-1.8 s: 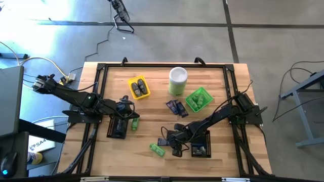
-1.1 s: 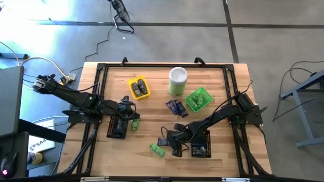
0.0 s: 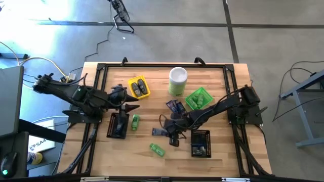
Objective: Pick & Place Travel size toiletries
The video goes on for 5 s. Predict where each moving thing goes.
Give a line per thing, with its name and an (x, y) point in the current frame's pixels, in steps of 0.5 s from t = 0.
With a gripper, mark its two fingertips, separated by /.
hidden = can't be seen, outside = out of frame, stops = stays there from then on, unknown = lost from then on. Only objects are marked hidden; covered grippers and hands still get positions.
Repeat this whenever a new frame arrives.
dark blue toiletry tube: (160, 132) (152, 108) (151, 106) (153, 109) (153, 110) (153, 110) (153, 110) (150, 109) (142, 106) (117, 113) (114, 120)
robot's left gripper: (139, 100)/(140, 105) (137, 101)/(138, 105) (141, 105)/(143, 107) (145, 103)/(147, 105) (149, 107)/(151, 109) (149, 106)/(150, 108) (149, 107)/(149, 107) (149, 107)/(149, 107) (137, 102)/(137, 102) (114, 112)/(114, 112) (113, 117)/(113, 117)
robot's right gripper: (166, 135)/(166, 131) (158, 115)/(159, 110) (157, 113)/(158, 108) (157, 116)/(159, 111) (158, 116)/(159, 111) (158, 116)/(159, 111) (158, 116)/(159, 112) (157, 119)/(159, 110) (159, 123)/(162, 112) stops

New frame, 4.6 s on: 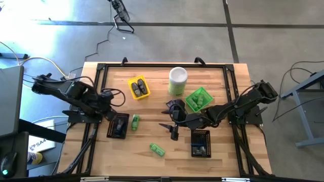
dark blue toiletry tube: (112, 114) (115, 121) hidden hidden hidden hidden (118, 125) stops
robot's left gripper: (113, 113)/(113, 113) (113, 117)/(113, 117) (114, 120)/(114, 120) (118, 122)/(118, 122) (114, 119)/(117, 122) (115, 119)/(117, 122) (127, 122)/(127, 123) (137, 119)/(137, 120) (139, 117)/(139, 117) (135, 119)/(135, 119) (134, 118)/(134, 119)

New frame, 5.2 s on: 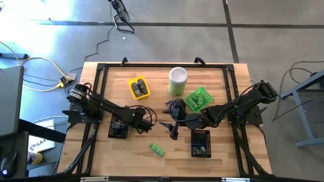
small green bottle: hidden (136, 125) (136, 125) (137, 125) (137, 125) (136, 125) (136, 125) hidden (143, 129) stops
robot's left gripper: (135, 119)/(135, 119) (143, 124)/(143, 124) (143, 122)/(143, 122) (136, 119)/(136, 119) (136, 121)/(136, 122) (137, 122)/(137, 122) (142, 125)/(143, 125) (141, 123)/(141, 124) (140, 128)/(140, 128) (142, 129)/(142, 129) (135, 117)/(135, 117)
robot's right gripper: (160, 122)/(163, 113) (160, 122)/(163, 113) (160, 122)/(163, 113) (160, 122)/(163, 113) (160, 122)/(163, 113) (160, 122)/(163, 113) (160, 122)/(163, 113) (160, 122)/(163, 113) (166, 123)/(168, 113) (176, 123)/(177, 112) (173, 111)/(176, 101)

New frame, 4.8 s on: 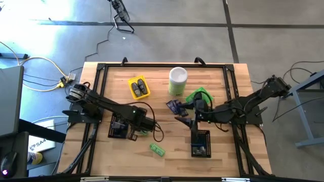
robot's left gripper: (139, 126)/(139, 126) (132, 113)/(132, 113) (138, 119)/(138, 119) (139, 116)/(138, 118) (140, 112)/(137, 120) (140, 113)/(137, 123) (142, 120)/(137, 129) (144, 122)/(139, 131) (143, 126)/(138, 134) (142, 126)/(138, 134) (140, 125)/(140, 135)
robot's right gripper: (175, 116)/(177, 106) (173, 108)/(176, 98) (173, 109)/(176, 99) (173, 110)/(176, 101) stops

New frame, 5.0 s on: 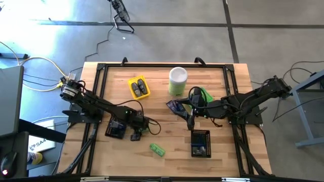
small green bottle: (142, 128) (142, 128) (142, 128) (142, 128) (143, 128) (144, 128) (147, 125) (157, 111) (167, 98) stops
robot's left gripper: (140, 125)/(140, 134) (138, 125)/(138, 134) (138, 126)/(138, 133) (138, 126)/(138, 132) (139, 126)/(139, 132) (143, 126)/(142, 131) (146, 124)/(146, 130) (155, 111)/(155, 117) (165, 95)/(166, 101) stops
robot's right gripper: (174, 111)/(177, 102) (174, 112)/(177, 102) (174, 112)/(177, 102) (174, 112)/(177, 102) (174, 113)/(177, 103) (186, 111)/(186, 101) (197, 118)/(195, 108) (201, 123)/(198, 113) (200, 124)/(199, 115) (193, 124)/(197, 119) (185, 132)/(189, 131)

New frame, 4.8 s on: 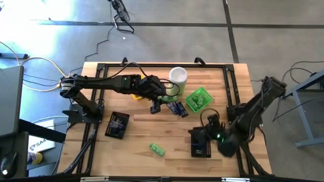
robot's right gripper: (189, 131)/(193, 129) (181, 124)/(185, 124) (187, 112)/(191, 112) (194, 107)/(196, 109) (186, 105)/(185, 105) (178, 102)/(177, 102) (169, 99)/(169, 99) stops

